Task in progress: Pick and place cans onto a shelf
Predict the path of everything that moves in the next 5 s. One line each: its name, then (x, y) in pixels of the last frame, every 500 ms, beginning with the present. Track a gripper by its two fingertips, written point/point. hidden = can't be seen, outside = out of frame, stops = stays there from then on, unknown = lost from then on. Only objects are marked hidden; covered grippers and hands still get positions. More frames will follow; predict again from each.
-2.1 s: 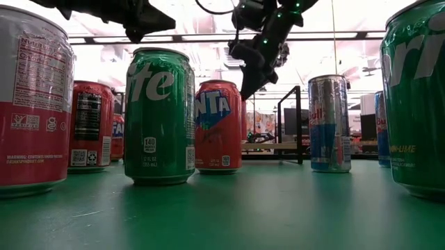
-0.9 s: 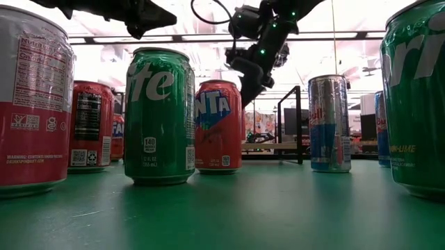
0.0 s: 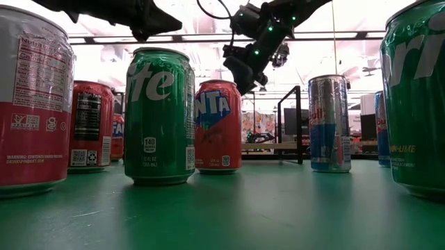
robot's right gripper: (231, 101)/(231, 101) (226, 100)/(226, 100) (213, 89)/(213, 89) (219, 90)/(219, 90) (223, 98)/(223, 98) (224, 98)/(224, 98) (222, 90)/(223, 90) (226, 75)/(226, 75) (221, 94)/(221, 94) (220, 100)/(221, 100) (220, 101)/(220, 101)

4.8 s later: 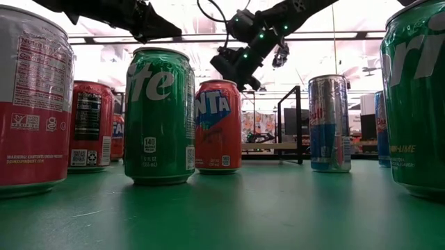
robot's left gripper: (180, 33)/(180, 33) (180, 33)/(180, 32) (180, 36)/(180, 35) (180, 36)/(180, 35) (179, 36)/(180, 35) (180, 35)/(180, 34) (180, 22)/(179, 20) (179, 5)/(179, 3) stops
robot's right gripper: (219, 101)/(220, 101) (222, 102)/(222, 102) (223, 103)/(223, 103) (224, 103)/(224, 103) (225, 103)/(225, 103) (224, 69)/(224, 69) (229, 39)/(229, 39) (254, 29)/(254, 29) (302, 7)/(302, 7) outside outside

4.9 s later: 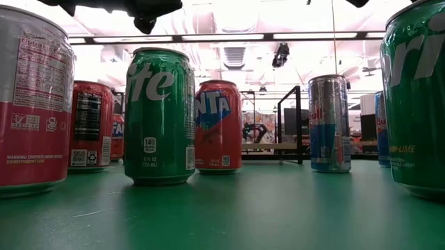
pink and white Spindrift can: hidden hidden hidden hidden hidden hidden hidden hidden hidden (407, 56) (355, 31)
robot's right gripper: outside outside (426, 18)/outside (410, 25)/outside (404, 44)/outside (417, 53)/outside (415, 69)/outside (426, 83)/outside (428, 63)/outside (414, 19)/(439, 30) outside/(370, 4)

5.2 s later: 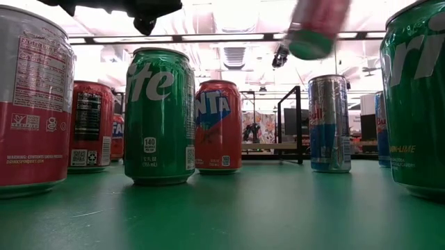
pink and white Spindrift can: (321, 14) (253, 34) (245, 82) (253, 97) (261, 112) (260, 114) (259, 116) (257, 117) stops
robot's left gripper: (180, 6)/(179, 3) (180, 5)/(179, 3) (180, 6)/(179, 4) (180, 6)/(179, 4) (180, 6)/(179, 4) (180, 6)/(179, 4) (180, 6)/(179, 4) (180, 6)/(179, 4) (179, 7)/(179, 5) (184, 10)/(183, 8) (204, 25)/(204, 24)
robot's right gripper: outside/(329, 2) (242, 17)/(256, 32) (241, 73)/(253, 78) (255, 98)/(265, 99) (255, 100)/(267, 101) (254, 101)/(266, 101) (252, 105)/(264, 106) (248, 106)/(261, 107) (241, 98)/(256, 100) (238, 67)/(249, 71) (252, 75)/(253, 75)

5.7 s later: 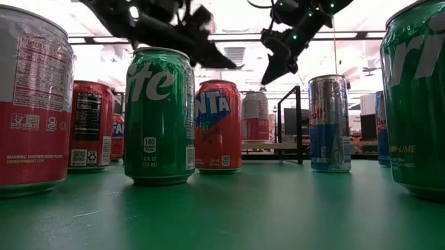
robot's left gripper: (233, 68)/(234, 68) (247, 91)/(247, 91) (246, 98)/(247, 99) (243, 99)/(244, 99) (233, 99)/(235, 99) (242, 101)/(243, 101) (232, 110)/(232, 111) (239, 99)/(240, 99) (238, 101)/(239, 101) (231, 107)/(232, 107) (231, 105)/(232, 105)
robot's right gripper: (262, 84)/(262, 84) (259, 90)/(259, 90) (257, 96)/(257, 96) (259, 96)/(259, 96) (261, 95)/(261, 95) (260, 94)/(260, 94) (257, 90)/(257, 90) (251, 91)/(251, 91) (253, 100)/(253, 100) (255, 95)/(255, 95) (259, 97)/(259, 97)

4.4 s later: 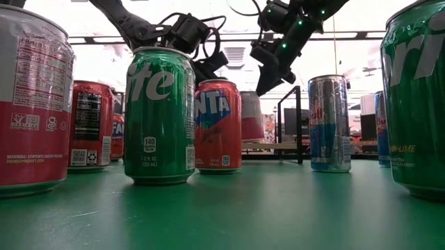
pink and white Spindrift can: (250, 116) (249, 117) (249, 117) (249, 117) (249, 117) (251, 117) (252, 118) (254, 119) (257, 119) stops
robot's left gripper: (231, 107)/(232, 107) (231, 106)/(232, 106) (230, 103)/(231, 103) (220, 76)/(221, 76) (195, 36)/(196, 35) (178, 25)/(179, 24) stops
robot's right gripper: (255, 95)/(255, 95) (258, 97)/(258, 97) (262, 97)/(262, 97) (250, 74)/(251, 74) (240, 74)/(240, 74) (241, 88)/(241, 89) (244, 96)/(244, 96) (248, 98)/(249, 98) (249, 88)/(249, 88) (254, 92)/(254, 92) (254, 98)/(255, 98)

